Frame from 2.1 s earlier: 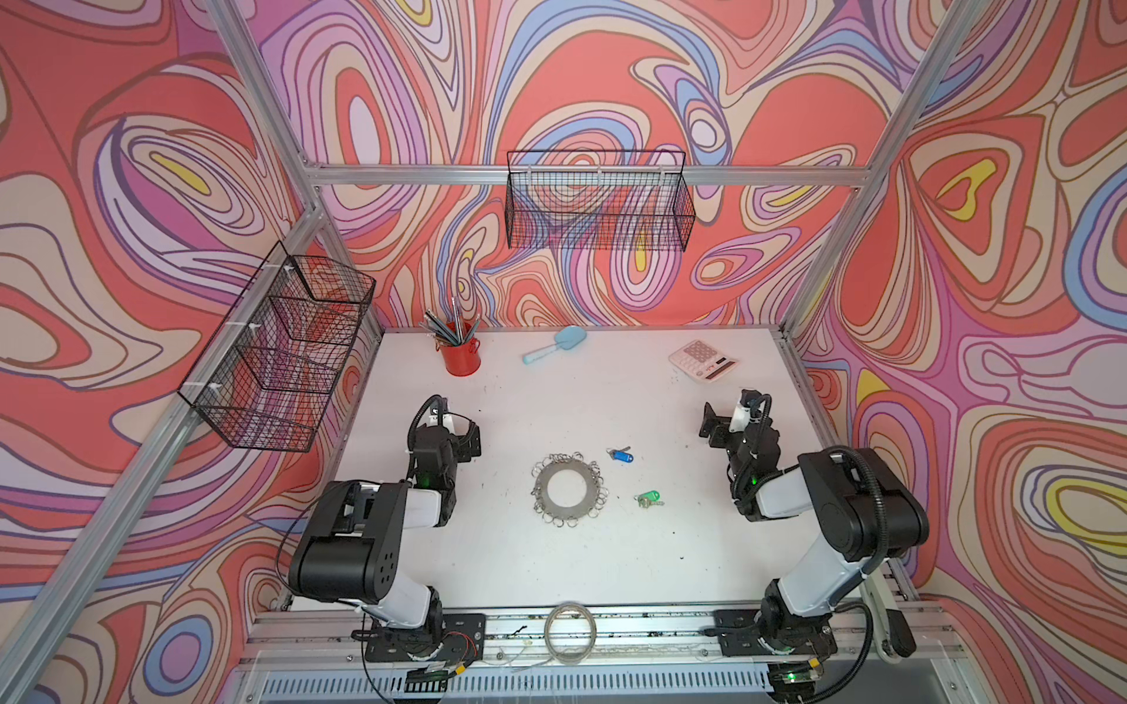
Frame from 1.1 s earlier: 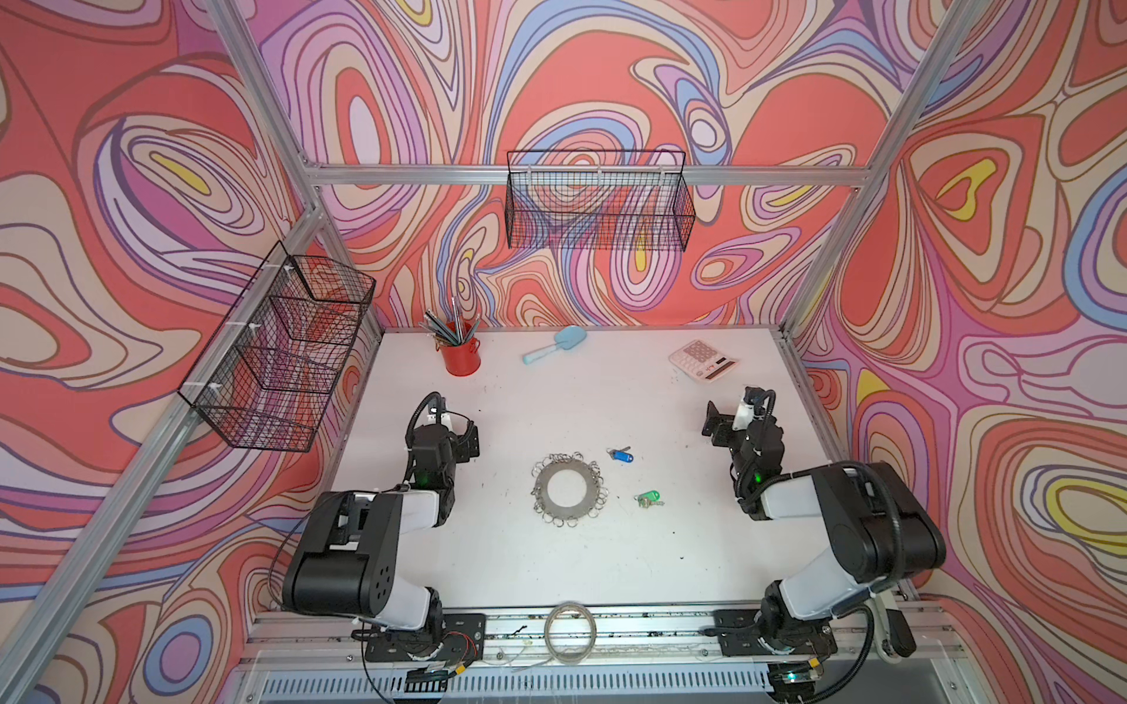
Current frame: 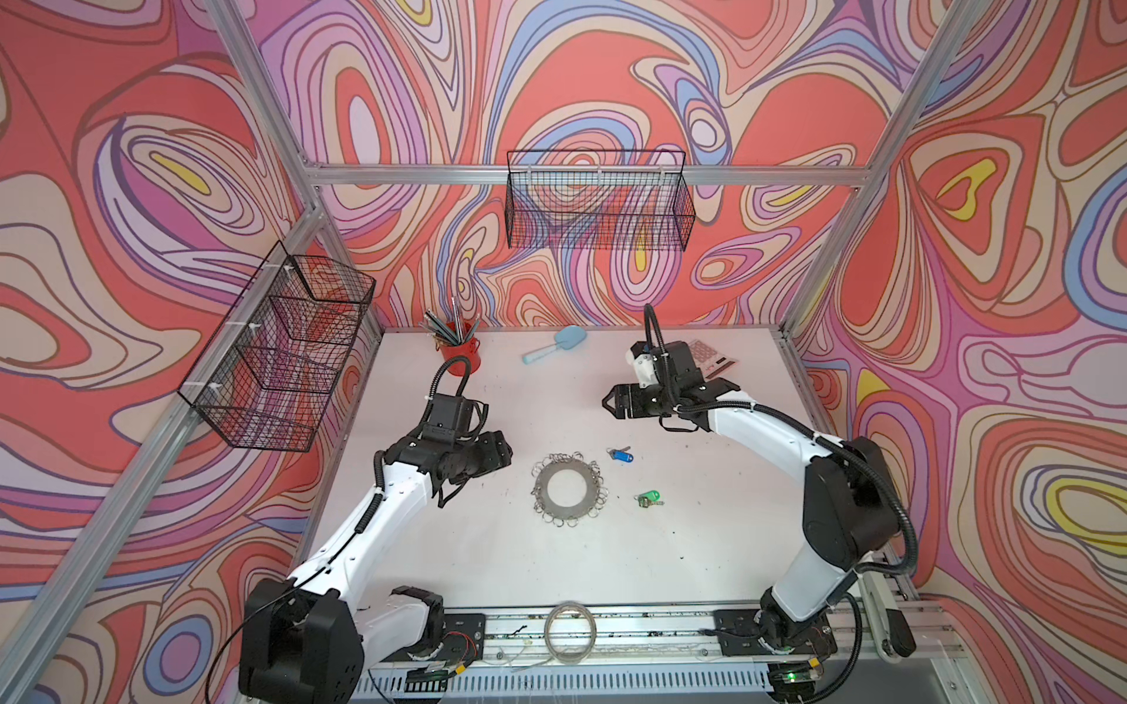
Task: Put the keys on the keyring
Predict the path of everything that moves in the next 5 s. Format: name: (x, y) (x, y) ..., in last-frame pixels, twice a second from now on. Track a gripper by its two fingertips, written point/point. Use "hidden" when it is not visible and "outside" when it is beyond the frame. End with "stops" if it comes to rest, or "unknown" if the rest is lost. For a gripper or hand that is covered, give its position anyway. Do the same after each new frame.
metal disc with keyrings: (567, 488) (567, 488) (567, 488) (565, 480) (567, 477) (566, 451) (563, 427) (560, 402) (554, 383) (544, 371) (551, 357)
robot's left gripper: (481, 464)/(510, 452) (515, 497)/(539, 483) (531, 507)/(551, 494) (539, 501)/(553, 490) (540, 500)/(553, 490) (531, 474)/(546, 463) (546, 442)/(554, 439) (554, 420)/(557, 419) (554, 417)/(555, 417) (544, 400)/(544, 400) (549, 385)/(550, 385)
robot's right gripper: (604, 404)/(632, 402) (581, 461)/(604, 459) (583, 480)/(605, 480) (573, 483)/(592, 485) (579, 484)/(580, 484) (577, 437)/(577, 437) (575, 399)/(575, 399) (570, 399)/(570, 399) (569, 400)/(569, 400) (601, 381)/(601, 384) (620, 397)/(630, 396)

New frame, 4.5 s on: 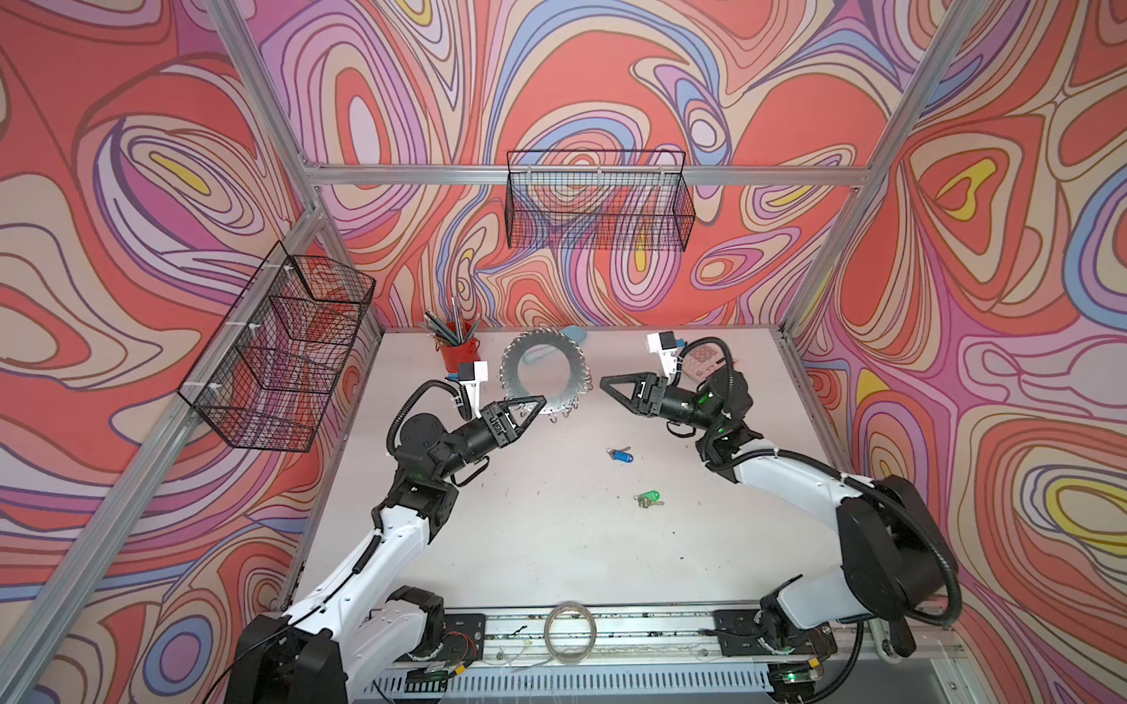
metal disc with keyrings: (544, 371) (551, 357) (544, 370) (541, 387) stops
robot's left gripper: (544, 400)/(544, 400) (549, 385)/(550, 385) (543, 400)/(544, 400) (539, 414)/(540, 414) stops
robot's right gripper: (601, 381)/(601, 384) (620, 397)/(630, 396) (634, 454)/(643, 451) (634, 474)/(644, 471) (636, 501)/(644, 498) (641, 503)/(648, 500) (641, 504)/(645, 502) stops

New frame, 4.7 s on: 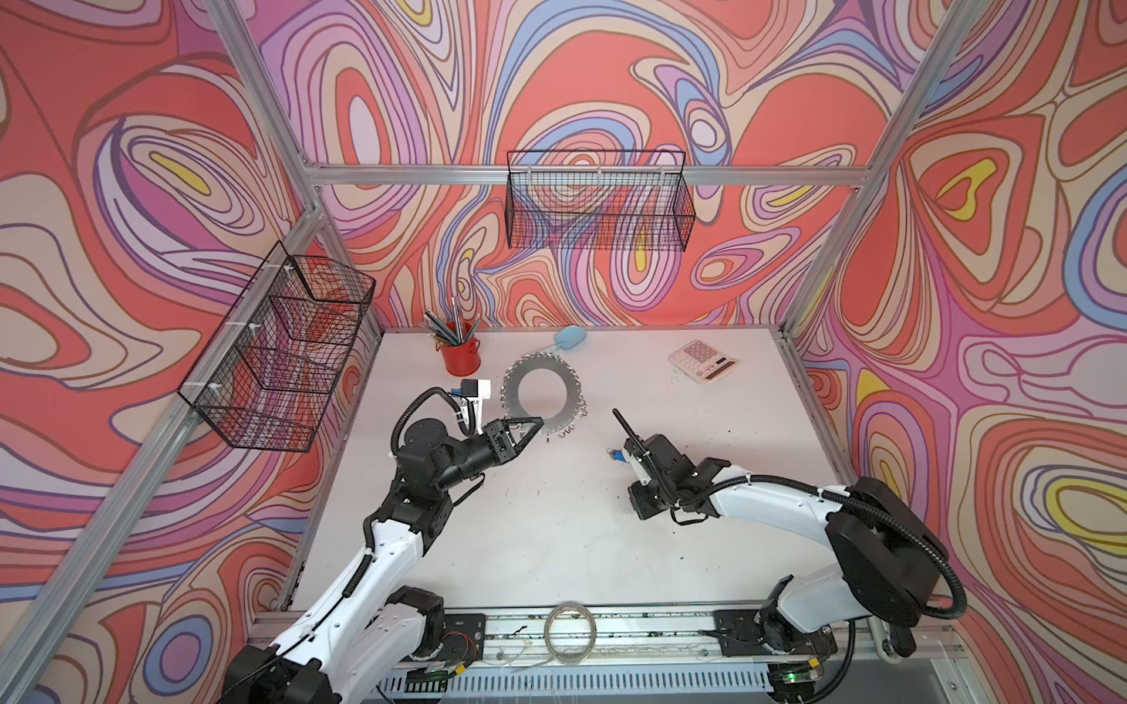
metal disc with keyrings: (542, 394) (542, 395) (542, 396) (541, 396) (537, 398) (543, 366) (557, 355) stops
green key: hidden hidden hidden hidden hidden (604, 452) (574, 434) (570, 417) stops
robot's left gripper: (540, 422)/(541, 422) (540, 423)/(541, 423) (539, 424)/(540, 423) (538, 423)/(538, 423) (536, 425)/(537, 424) (548, 391)/(548, 391) (560, 381)/(561, 381) stops
robot's right gripper: (633, 501)/(639, 498) (633, 503)/(638, 500) (635, 502)/(637, 501) (636, 502)/(638, 501) (636, 494)/(636, 494) (606, 445)/(606, 445) (578, 432)/(578, 432) (575, 414)/(575, 414) stops

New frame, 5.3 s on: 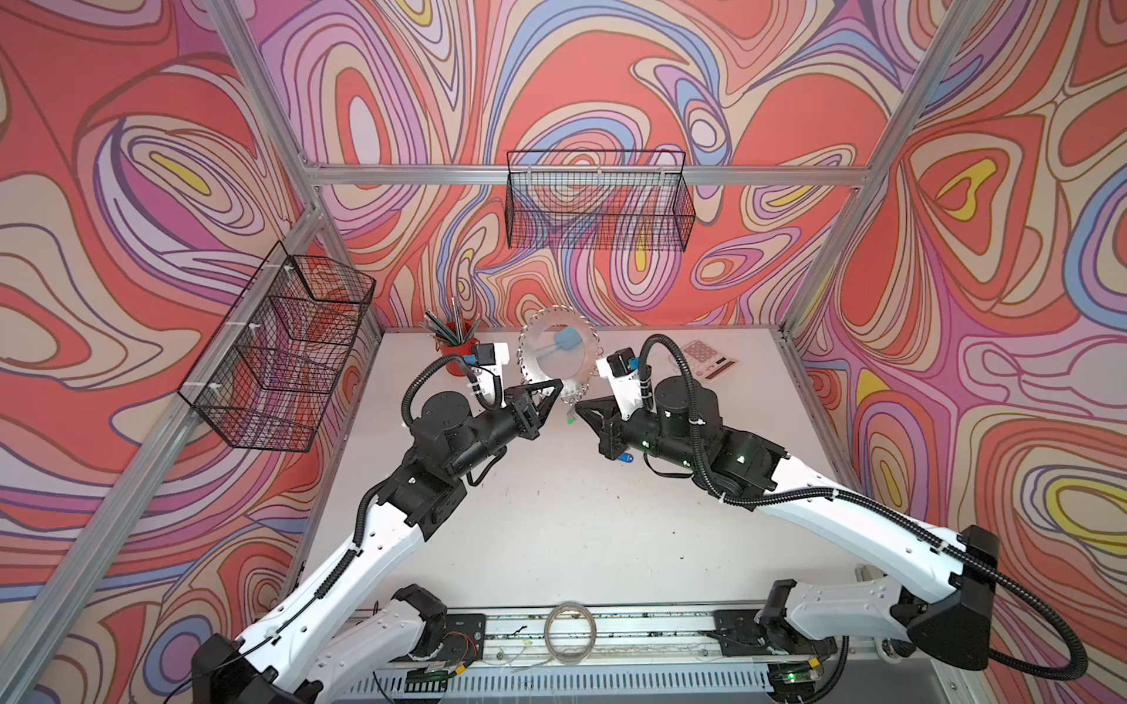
metal disc with keyrings: (558, 350) (558, 352) (553, 353) (546, 353) (545, 351) (544, 350) (544, 349) (543, 345) (541, 345) (541, 350) (535, 361)
robot's right gripper: (576, 407)/(576, 407) (578, 409)/(578, 409) (568, 418)/(577, 411) (571, 403)/(576, 397) (558, 404)/(565, 397) (560, 401)/(569, 394) (555, 397)/(560, 393) (556, 394)/(559, 391) (557, 391)/(557, 391) (557, 397)/(557, 397) (558, 406)/(558, 406)

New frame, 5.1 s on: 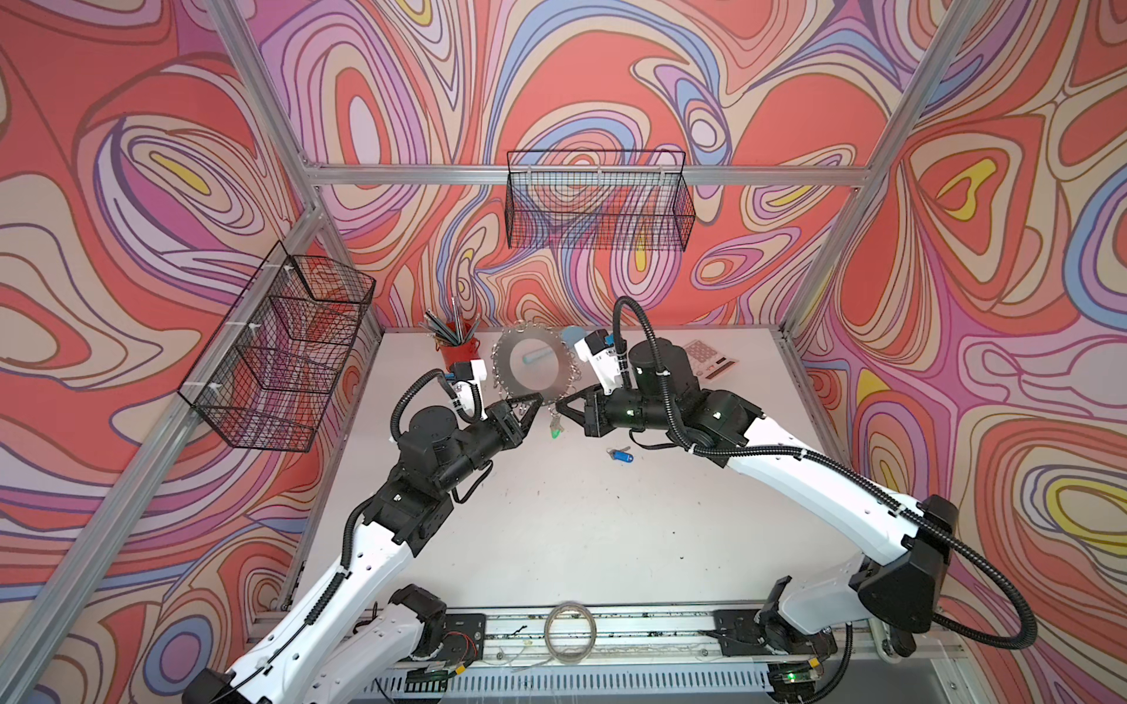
metal disc with keyrings: (534, 364) (547, 406) (565, 444) (559, 439) (561, 438) (560, 436) (555, 436) (556, 440) (560, 439) (559, 435) (553, 432)
robot's left gripper: (538, 397)/(539, 396) (533, 405)/(540, 401) (538, 410)/(545, 402) (538, 416)/(548, 413) (552, 442)/(568, 444) (551, 430)/(566, 431) (558, 429)/(561, 430) (555, 427)/(563, 428) (552, 425)/(562, 426) (557, 426)/(558, 427) (557, 434)/(557, 434)

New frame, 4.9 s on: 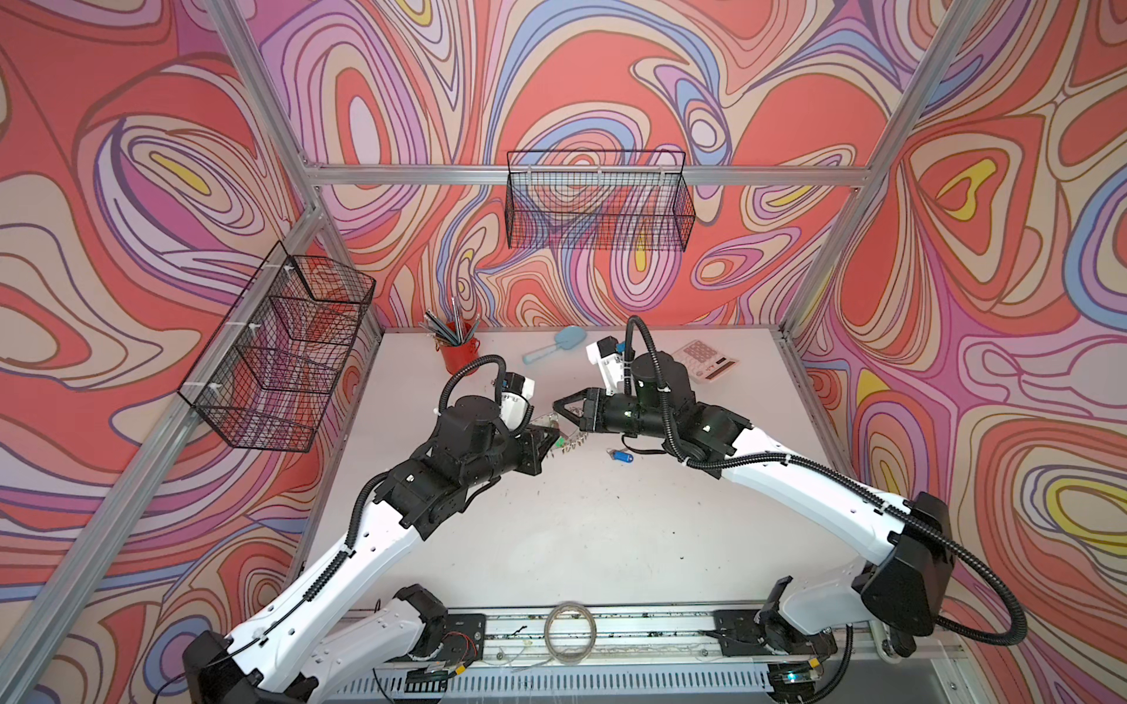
metal disc with keyrings: (555, 431) (548, 435) (558, 428) (560, 428) (563, 424) (558, 422) (551, 428) (550, 430) (557, 433) (564, 441) (579, 467)
green key: (558, 440) (555, 442) (551, 424) (551, 421) (553, 415) (551, 421) (551, 427) (549, 422) (553, 419) (559, 426) (573, 447)
robot's left gripper: (557, 433)/(557, 433) (552, 435)/(553, 435) (529, 442)/(546, 448) (542, 412)/(557, 418) (546, 397)/(562, 403) (532, 390)/(556, 404) (532, 403)/(553, 421) (538, 411)/(554, 425) (548, 419)/(551, 422) (552, 428)/(554, 430) (569, 455)/(570, 457)
robot's right gripper: (555, 405)/(555, 405) (556, 404)/(556, 404) (555, 400)/(555, 400) (554, 396)/(554, 396) (553, 389)/(553, 389) (554, 393)/(554, 393) (554, 399)/(554, 399) (552, 399)/(552, 399) (551, 397)/(551, 397) (553, 391)/(564, 392) (578, 426)/(590, 403)

